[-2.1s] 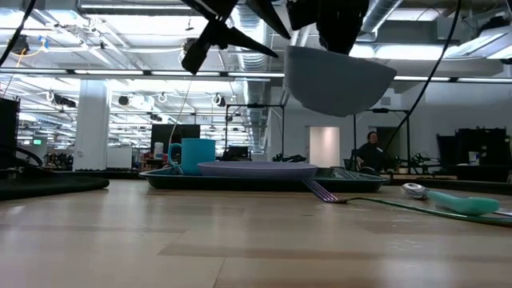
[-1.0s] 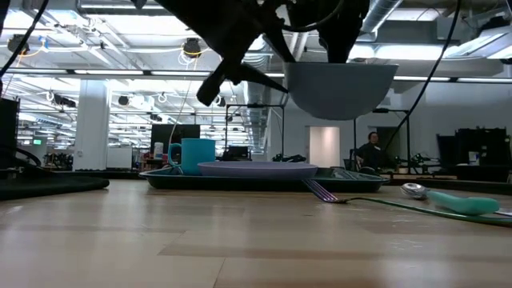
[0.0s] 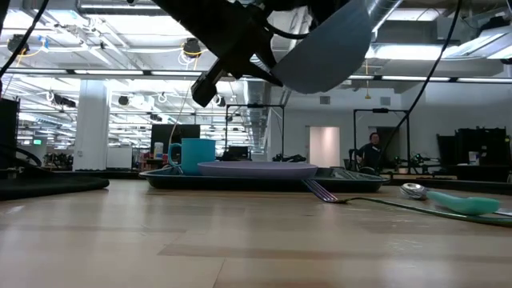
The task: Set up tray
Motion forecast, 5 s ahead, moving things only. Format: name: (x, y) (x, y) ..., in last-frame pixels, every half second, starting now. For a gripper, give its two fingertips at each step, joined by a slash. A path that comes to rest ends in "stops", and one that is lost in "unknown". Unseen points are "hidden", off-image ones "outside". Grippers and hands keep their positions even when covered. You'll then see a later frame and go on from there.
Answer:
blue-grey bowl: (326, 50) (298, 63) (270, 77) (242, 91) (248, 118) (251, 131) (254, 141) (254, 141) (255, 143) (255, 149) (256, 153)
robot's left gripper: (282, 85)/(282, 86) (231, 119)/(231, 119) (224, 105)/(224, 105) (219, 96)/(219, 96) (215, 122)/(215, 122) (227, 136)/(227, 136) (221, 138)/(221, 138) (221, 139)/(221, 139) (223, 142)/(223, 142) (223, 149)/(223, 149) (223, 155)/(223, 155)
robot's right gripper: (323, 63)/(321, 68) (331, 17)/(331, 24) outside (346, 1)/(346, 11) (343, 65)/(346, 71) (351, 65)/(353, 72) (353, 63)/(355, 70) (353, 63)/(355, 70) (353, 64)/(355, 71) (347, 78)/(350, 84) (346, 77)/(349, 82)

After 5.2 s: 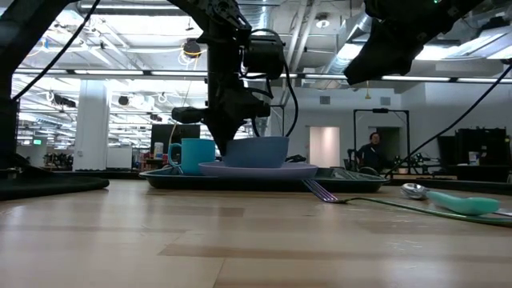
black cloth napkin: (44, 187) (44, 187) (44, 187) (44, 187) (44, 187) (44, 187) (44, 187) (44, 187) (42, 182) (37, 168) (56, 134)
robot's left gripper: (223, 155)/(223, 155) (226, 151)/(217, 153) (219, 83)/(213, 83) (160, 28)/(157, 25) (54, 90)/(45, 90) outside outside outside outside outside (3, 50)/(3, 50)
robot's right gripper: (346, 76)/(349, 82) (346, 76)/(349, 82) (345, 74)/(347, 80) (339, 66)/(342, 73) (339, 64)/(342, 72) (341, 63)/(343, 71) (342, 63)/(344, 72) (342, 63)/(344, 72) (343, 68)/(345, 76) (342, 65)/(343, 73) (335, 8)/(331, 20)

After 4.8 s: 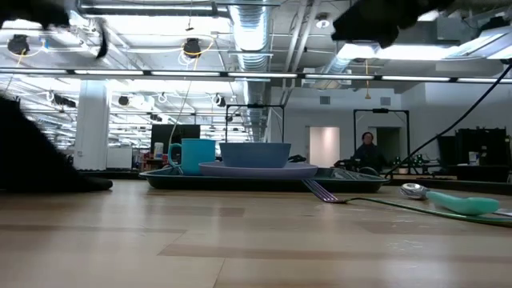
black cloth napkin: (34, 158) (98, 100) (136, 98) (138, 101) (156, 100) (174, 99) (286, 61) (337, 44) (355, 84) (348, 87) (349, 115)
robot's left gripper: outside (84, 18)/(84, 18) (122, 17)/(122, 17) (124, 16)/(124, 16) (131, 17)/(127, 17) outside outside outside outside outside outside
robot's right gripper: (334, 28)/(333, 38) outside/(294, 9) outside/(216, 2) (152, 12)/(165, 18) (160, 28)/(161, 29) (190, 21)/(190, 21) outside outside (345, 21)/(345, 21) (338, 22)/(338, 22) (333, 103)/(333, 103)

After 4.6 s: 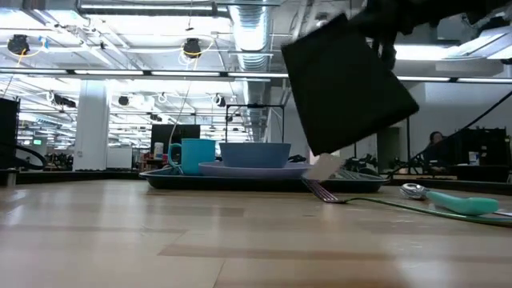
black cloth napkin: (346, 86) (350, 122) (354, 159) (354, 170) (347, 169) stops
robot's right gripper: (338, 34)/(338, 34) (331, 110)/(331, 110) (338, 143)/(338, 143) (341, 162)/(341, 162) (325, 156)/(325, 156) (332, 174)/(332, 174) (340, 165)/(340, 165) (336, 165)/(336, 165) (332, 161)/(332, 161) (329, 160)/(335, 162) (327, 156)/(340, 160)

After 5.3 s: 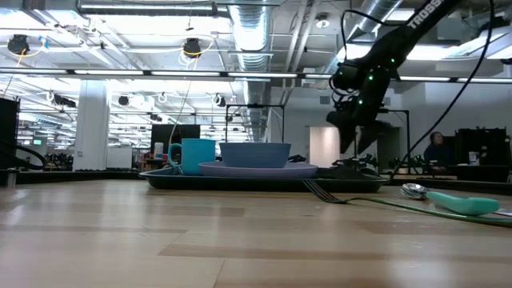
robot's right gripper: (343, 154)/(358, 154) (371, 155)/(384, 154) (359, 110)/(373, 118) (358, 59)/(370, 85) (371, 54)/(383, 91) (374, 120)/(386, 141) (367, 155)/(380, 163) (361, 186)/(377, 186) (362, 197)/(377, 197) (360, 206)/(377, 206) (366, 208)/(376, 207)

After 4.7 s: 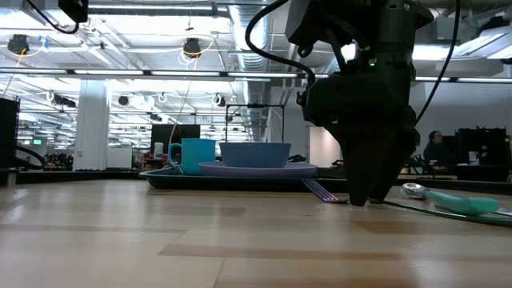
iridescent metal fork: (402, 206) (402, 206) (398, 203) (392, 198) (385, 194) (368, 178) (344, 154) (340, 124) (335, 138) (335, 152) (337, 167)
robot's right gripper: (361, 207)/(377, 207) (365, 208)/(372, 208) (362, 207)/(366, 207) (364, 207)/(365, 207) (357, 197)/(358, 197) (352, 191)/(353, 191) (325, 161)/(325, 161) (319, 117)/(320, 117) (319, 137)/(320, 137) (325, 156)/(325, 156) (328, 172)/(329, 172)

